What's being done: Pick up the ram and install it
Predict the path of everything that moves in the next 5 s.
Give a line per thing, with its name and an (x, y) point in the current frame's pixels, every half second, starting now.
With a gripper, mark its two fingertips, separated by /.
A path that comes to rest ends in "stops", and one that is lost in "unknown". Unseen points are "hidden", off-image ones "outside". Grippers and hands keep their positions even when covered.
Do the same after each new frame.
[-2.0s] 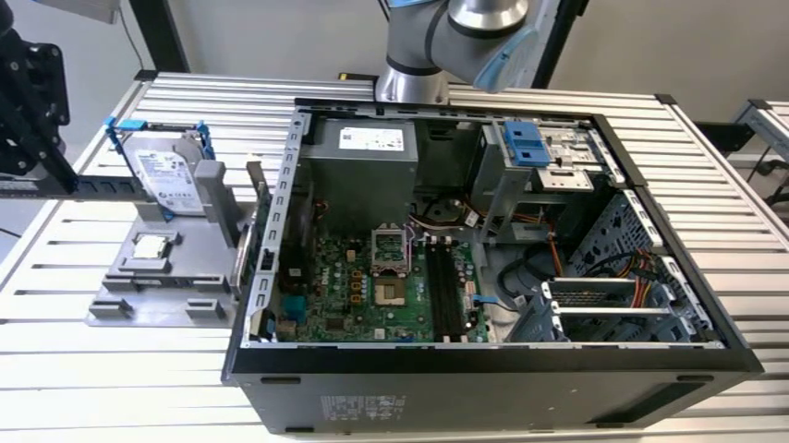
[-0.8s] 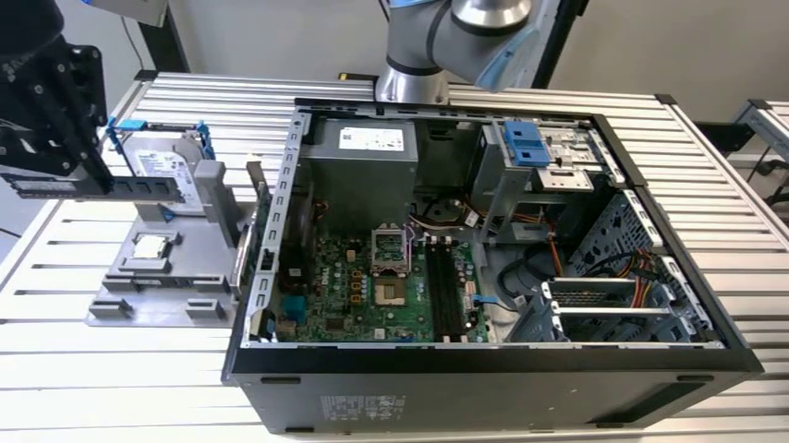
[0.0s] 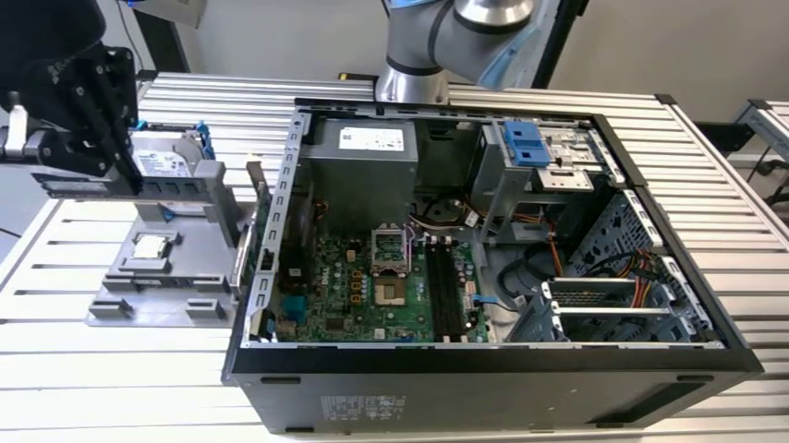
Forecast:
blue RAM stick: (122, 188) (144, 188) (167, 189) (190, 190) (210, 190) (230, 190) (248, 191) (263, 191) (279, 191) (295, 191) (311, 191)
gripper: (129, 187)/(129, 187) (150, 187)/(150, 187) (174, 187)/(174, 187) (196, 188)/(196, 188) (220, 188)/(220, 188) (239, 188)/(239, 188) (255, 188)/(255, 188) (269, 189)/(269, 189) (285, 189)/(285, 189) (299, 189)/(299, 189) (311, 190)/(311, 190)

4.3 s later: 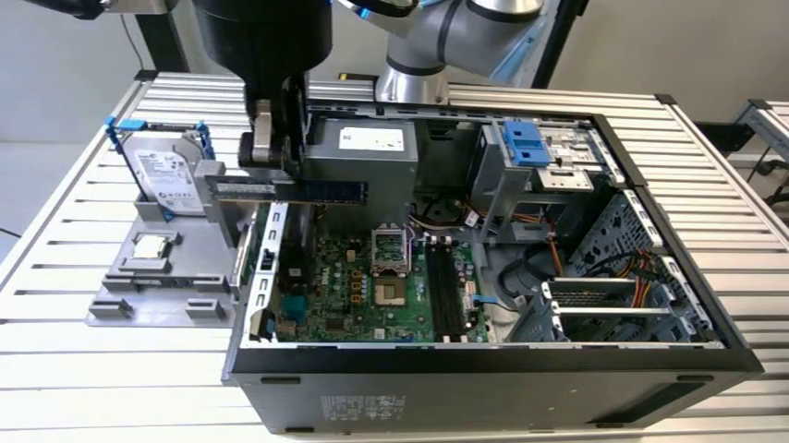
blue RAM stick: (288, 191) (305, 191) (321, 191) (337, 191) (353, 191) (370, 191) (389, 191) (409, 192) (428, 192) (446, 192) (465, 192)
gripper: (293, 189)/(293, 189) (307, 189)/(307, 189) (321, 190)/(321, 190) (341, 190)/(341, 190) (359, 190)/(359, 190) (378, 191)/(378, 191) (395, 191)/(395, 191) (413, 191)/(413, 191) (432, 191)/(432, 191) (450, 192)/(450, 192) (467, 192)/(467, 192)

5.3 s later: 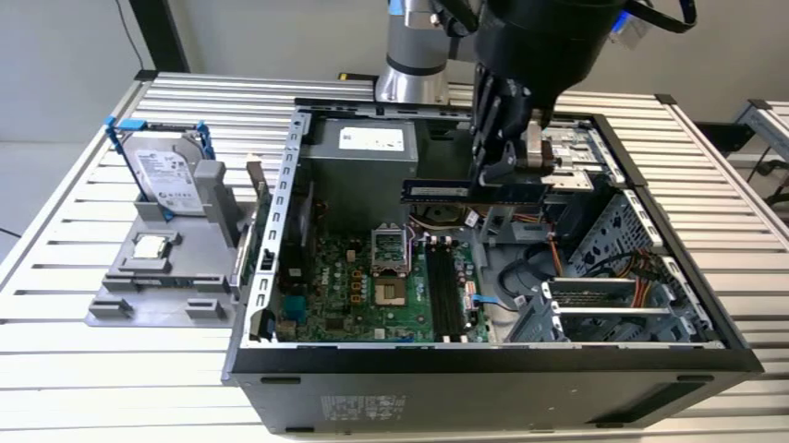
blue RAM stick: (476, 192) (491, 192) (499, 193) (500, 191) (499, 188) (498, 183) (497, 178) (496, 174) (495, 171) (493, 167) (492, 165)
gripper: (478, 192)/(478, 192) (495, 192)/(495, 192) (503, 192)/(503, 192) (503, 192)/(503, 192) (502, 189)/(502, 189) (500, 184)/(500, 184) (498, 177)/(498, 177) (497, 174)/(497, 174) (496, 171)/(496, 171) (495, 167)/(495, 167) (494, 164)/(494, 164)

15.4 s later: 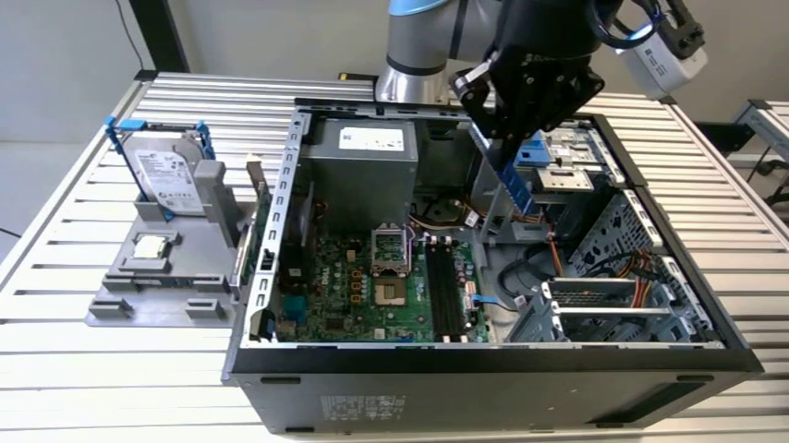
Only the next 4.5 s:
blue RAM stick: (502, 162) (503, 162) (503, 162) (503, 162) (503, 162) (503, 162) (503, 165) (503, 170) (504, 175) (504, 180)
gripper: (499, 162)/(499, 162) (499, 162)/(499, 162) (500, 162)/(500, 162) (500, 162)/(500, 162) (500, 162)/(500, 162) (500, 162)/(500, 162) (501, 165)/(501, 165) (503, 170)/(503, 170) (503, 176)/(503, 176) (501, 181)/(501, 181)

